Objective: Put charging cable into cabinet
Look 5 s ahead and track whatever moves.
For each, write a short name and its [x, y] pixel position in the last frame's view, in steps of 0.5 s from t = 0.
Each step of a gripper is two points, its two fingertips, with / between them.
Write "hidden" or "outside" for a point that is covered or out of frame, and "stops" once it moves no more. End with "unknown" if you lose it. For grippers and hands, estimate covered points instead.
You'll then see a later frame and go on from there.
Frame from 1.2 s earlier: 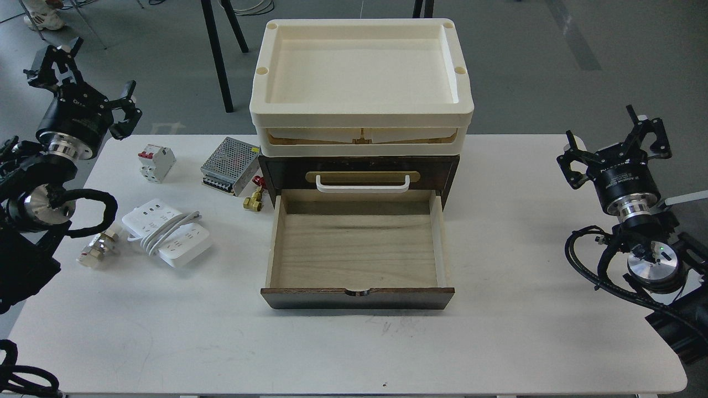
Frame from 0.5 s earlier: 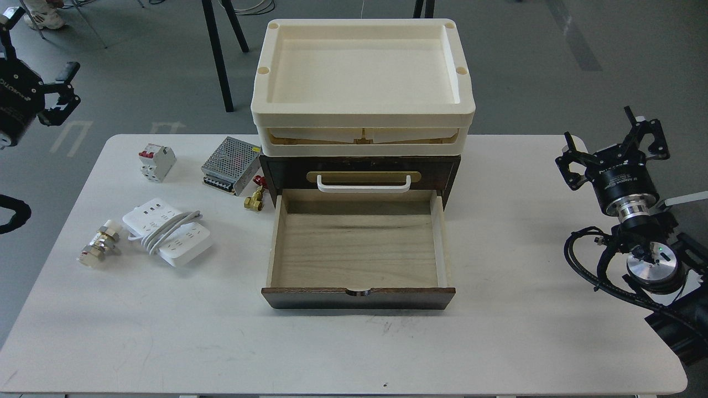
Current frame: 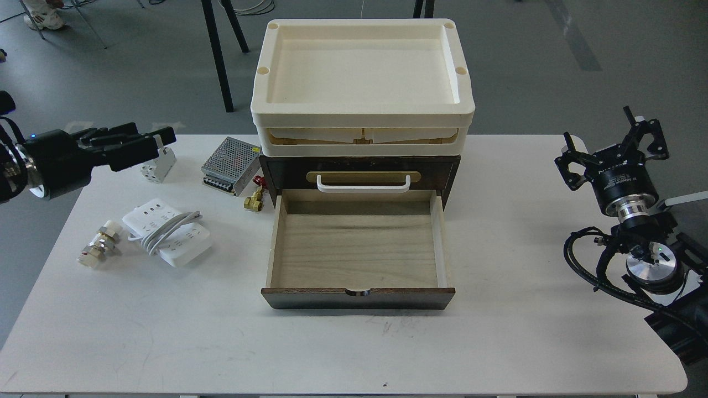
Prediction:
white power strip with coiled cable: [167, 232] [167, 232] [169, 232] [169, 224] [160, 197] [158, 108] [225, 90] [254, 140] [252, 170] [315, 226] [322, 231]
robot's left gripper: [164, 128]/[134, 135] [178, 220]/[145, 197] [183, 234]/[163, 221] [174, 234]/[166, 230] [159, 204]/[156, 203] [124, 77]/[120, 74] [236, 96]/[234, 92] [251, 131]/[249, 127] [240, 156]/[238, 153] [335, 224]/[333, 221] [348, 240]/[345, 237]

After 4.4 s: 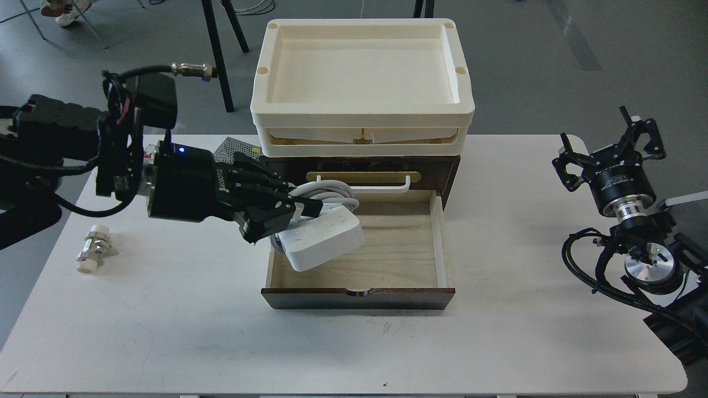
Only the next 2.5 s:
white power strip with coiled cable: [313, 224] [320, 229] [327, 234] [334, 240] [334, 248] [334, 253]
robot's left gripper: [314, 214]/[312, 210] [346, 237]/[343, 234] [338, 234]/[335, 230] [349, 242]/[325, 216] [419, 206]/[387, 184] outside

